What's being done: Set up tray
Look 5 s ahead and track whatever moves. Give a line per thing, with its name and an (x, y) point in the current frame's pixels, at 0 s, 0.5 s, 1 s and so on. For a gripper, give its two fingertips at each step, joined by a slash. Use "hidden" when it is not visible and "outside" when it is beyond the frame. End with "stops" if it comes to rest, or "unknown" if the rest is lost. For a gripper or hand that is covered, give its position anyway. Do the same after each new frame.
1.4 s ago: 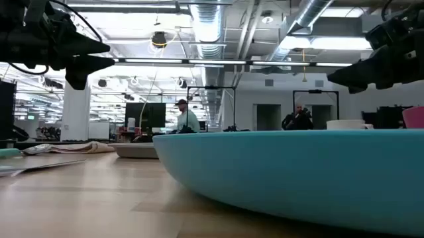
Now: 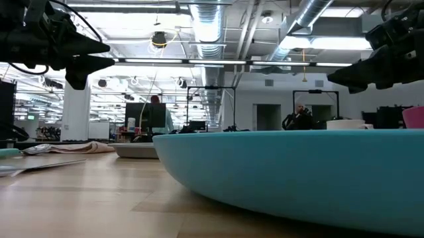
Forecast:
robot's right gripper: (335, 75)/(329, 78) (335, 75)/(329, 78) (335, 75)/(329, 78) (335, 75)/(329, 78) (335, 75)/(329, 78) (334, 53)/(329, 64) (321, 49)/(320, 60) (303, 49)/(309, 56) (318, 99)/(324, 97) (324, 118)/(330, 116) (323, 119)/(330, 117)

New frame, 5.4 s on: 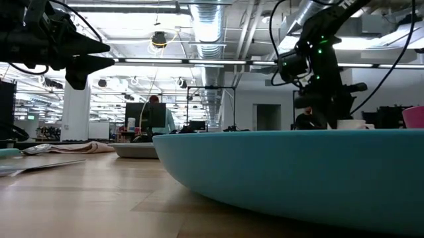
white mug: (348, 135) (352, 131) (323, 118) (298, 124) (274, 131) (276, 134) stops
light blue plate: (313, 175) (313, 175) (313, 175) (313, 175) (313, 175) (313, 175) (313, 175) (313, 175) (313, 175) (308, 177) (304, 179)
robot's right gripper: (334, 128)/(341, 126) (336, 129)/(336, 129) (306, 112)/(306, 112) (276, 117)/(276, 117) (263, 122)/(264, 122) (266, 126)/(266, 126) (263, 127)/(267, 127) (251, 99)/(258, 101) (272, 53)/(273, 60) (331, 86)/(330, 96) (340, 139)/(340, 144)

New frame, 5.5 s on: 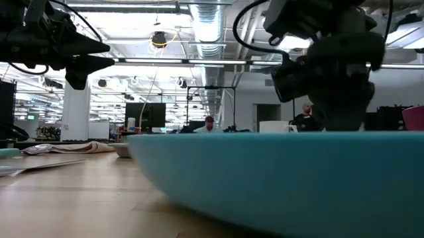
light blue plate: (299, 181) (270, 121) (245, 90) (237, 101) (235, 120) (252, 138) (262, 139) (265, 143) stops
robot's right gripper: (337, 153)/(337, 155) (307, 137)/(307, 137) (277, 112)/(277, 112) (273, 96)/(273, 96) (274, 123)/(274, 123) (293, 132)/(293, 132) (305, 132)/(305, 133) (310, 134)/(312, 134) (290, 84)/(298, 90) (338, 13)/(351, 30) outside

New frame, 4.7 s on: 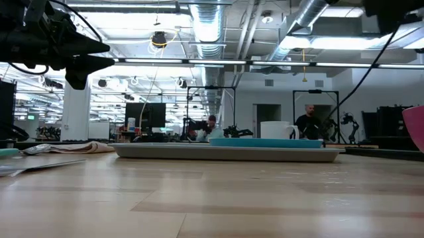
pink bowl: (416, 126) (416, 126) (416, 126) (408, 132) (390, 97) (301, 107) (275, 125) (272, 128) stops
robot's right gripper: (376, 17)/(387, 33) outside outside outside (363, 72)/(363, 72) (272, 86)/(272, 86) (261, 116)/(261, 116) (245, 108)/(250, 109) (207, 14)/(212, 27) outside outside

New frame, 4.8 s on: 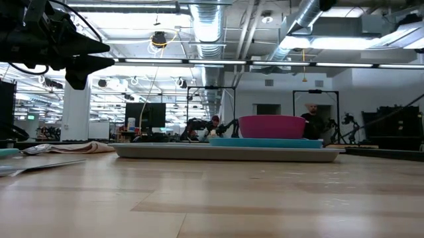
robot's left gripper: (114, 61)/(110, 49) (114, 61)/(110, 49) (114, 61)/(110, 49) (114, 61)/(110, 49) (114, 61)/(110, 49) (114, 61)/(110, 49) (114, 61)/(110, 49) (115, 61)/(114, 44) (104, 72)/(114, 65) (115, 124)/(127, 124) (123, 134)/(133, 135)
robot's right gripper: outside outside outside outside/(354, 4) (342, 47)/(332, 58) stops

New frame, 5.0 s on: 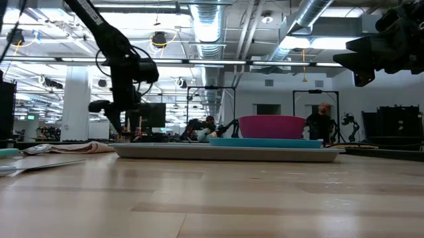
folded cloth napkin: (82, 147) (82, 147) (82, 147) (84, 147) (91, 146) (107, 142) (133, 139) (144, 143) (159, 144) stops
robot's left gripper: (123, 134)/(133, 135) (116, 142)/(126, 144) (117, 145)/(128, 147) (119, 150)/(127, 151) (122, 149)/(122, 149) (135, 129)/(135, 129) (173, 124)/(173, 124) (185, 147)/(185, 147) (185, 140)/(185, 140) (181, 144)/(181, 144) (182, 143)/(185, 143)

